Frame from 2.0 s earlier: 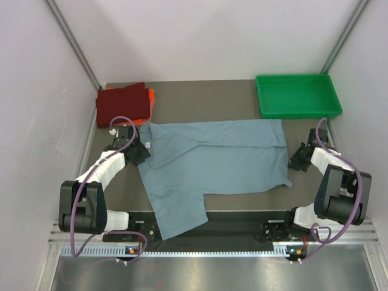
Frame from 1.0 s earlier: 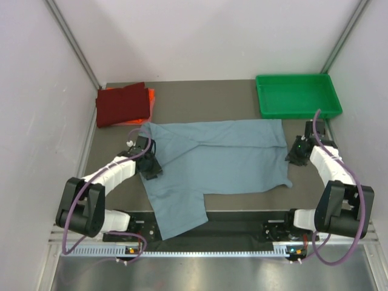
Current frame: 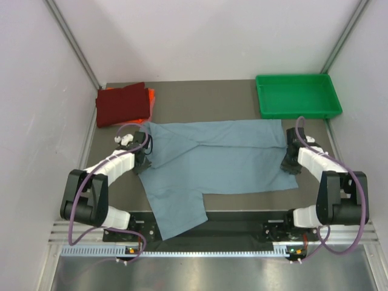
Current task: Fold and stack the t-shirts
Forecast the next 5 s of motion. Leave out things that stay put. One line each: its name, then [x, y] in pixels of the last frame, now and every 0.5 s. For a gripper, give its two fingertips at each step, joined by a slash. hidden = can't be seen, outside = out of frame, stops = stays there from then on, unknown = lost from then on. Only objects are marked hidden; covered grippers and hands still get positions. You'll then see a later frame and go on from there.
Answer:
robot's left gripper: [139, 172]/[143, 169] [142, 157]/[149, 153] [153, 172]/[159, 169] [153, 173]/[159, 170] [151, 173]/[158, 170] [151, 173]/[157, 169] [150, 161]/[157, 156] [158, 142]/[165, 139] [172, 135]/[179, 134] [176, 136]/[180, 137] [185, 139]/[185, 139]
robot's right gripper: [287, 171]/[291, 173] [279, 144]/[285, 147] [277, 142]/[284, 144] [280, 132]/[285, 133] [277, 137]/[281, 138] [284, 136]/[284, 136] [278, 133]/[284, 136] [253, 129]/[260, 130] [249, 129]/[257, 130] [249, 129]/[258, 130] [251, 129]/[261, 130]

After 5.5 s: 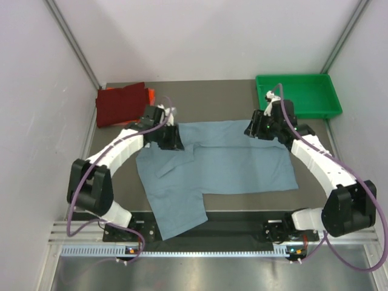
robot's left gripper: [178, 149]/[183, 149] [151, 166]/[156, 163] [153, 171]/[158, 167] [154, 170]/[157, 167] [157, 167]/[157, 167] [154, 168]/[155, 166] [154, 174]/[158, 171] [157, 172]/[157, 172] [158, 171]/[158, 171] [162, 176]/[162, 176] [162, 180]/[162, 180]
robot's right gripper: [245, 132]/[254, 134] [199, 156]/[205, 155] [190, 155]/[196, 153] [189, 155]/[192, 154] [191, 155]/[191, 155] [193, 159]/[193, 159] [192, 160]/[192, 160] [192, 160]/[192, 160] [194, 161]/[194, 161] [197, 162]/[197, 162] [198, 164]/[198, 164]

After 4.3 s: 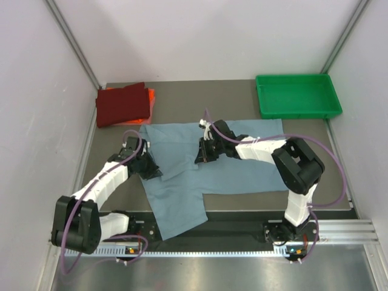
robot's left gripper: [161, 174]/[161, 174] [162, 180]/[162, 180] [164, 182]/[164, 182] [159, 180]/[166, 175] [156, 118]/[162, 114] [142, 130]/[147, 127] [143, 135]/[145, 133] [133, 134]/[140, 128] [153, 147]/[161, 143] [153, 151]/[160, 147] [153, 151]/[161, 146]
robot's right gripper: [196, 162]/[196, 162] [198, 164]/[198, 164] [199, 164]/[199, 164] [200, 166]/[201, 165] [207, 151]/[208, 150] [225, 144]/[225, 144] [228, 143]/[228, 143] [232, 144]/[233, 144] [264, 141]/[266, 142] [284, 141]/[284, 141] [290, 140]/[290, 140]

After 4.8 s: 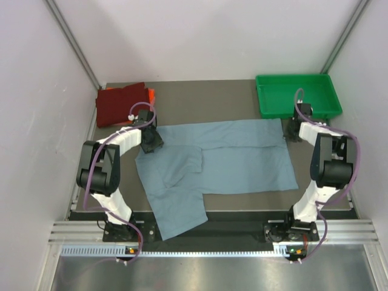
robot's left gripper: [153, 151]/[161, 147] [151, 147]/[160, 143] [161, 175]/[169, 170] [161, 177]/[168, 172] [160, 172]/[167, 167] [164, 175]/[171, 170] [164, 175]/[171, 170] [164, 175]/[171, 170] [164, 175]/[171, 170] [164, 175]/[171, 170] [162, 168]/[170, 163]
robot's right gripper: [288, 139]/[288, 139] [265, 134]/[268, 134] [209, 160]/[213, 160] [199, 170]/[205, 169] [198, 168]/[202, 167] [199, 168]/[200, 168] [202, 170]/[202, 170] [200, 167]/[200, 167] [203, 166]/[203, 166] [206, 168]/[208, 168] [206, 162]/[207, 162]

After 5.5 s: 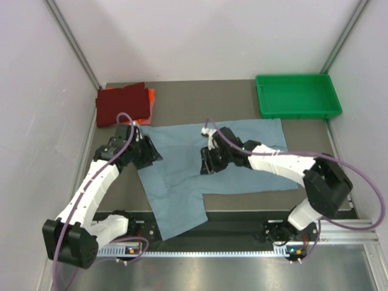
blue-gray t-shirt: [207, 168] [207, 168] [207, 168] [207, 168] [207, 167] [209, 164] [211, 161] stops
robot's left gripper: [152, 164]/[162, 159] [133, 141]/[139, 132] [131, 137]/[135, 128] [125, 138]/[129, 129] [124, 139]/[128, 130] [123, 142]/[127, 134] [152, 155]/[157, 149] [162, 165]/[166, 161] [170, 160]/[174, 158] [171, 161]/[175, 160] [176, 162]/[180, 161]
robot's right gripper: [201, 173]/[207, 171] [190, 220]/[192, 210] [167, 235]/[167, 225] [163, 243]/[163, 234] [161, 238]/[161, 238] [168, 195]/[168, 195] [172, 167]/[172, 167] [176, 162]/[176, 162] [175, 161]/[175, 161] [176, 163]/[176, 163] [179, 154]/[179, 154]

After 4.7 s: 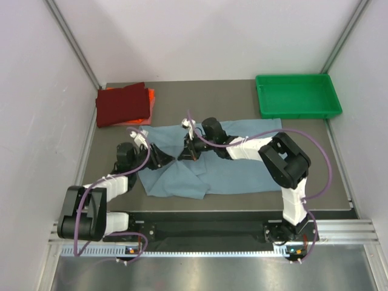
blue-gray t-shirt: [212, 159] [212, 159] [212, 159] [213, 158] [214, 157] [215, 156] [215, 156] [215, 155] [214, 151] [214, 148] [213, 146]
robot's left gripper: [172, 159]/[175, 158] [179, 164]/[183, 163] [183, 161]/[183, 161] [178, 154]/[178, 154] [176, 150]/[176, 150] [176, 145]/[176, 145] [176, 144]/[176, 144] [174, 142]/[174, 142] [168, 133]/[168, 133] [167, 124]/[167, 124] [164, 120]/[164, 120]
robot's right gripper: [178, 158]/[178, 158] [179, 155]/[179, 155] [179, 155]/[179, 155] [202, 141]/[208, 140] [275, 150]/[283, 157] [292, 176]/[298, 182] [291, 185]/[294, 189] [294, 184]/[294, 184] [294, 167]/[294, 167] [289, 150]/[289, 150] [286, 149]/[286, 149]

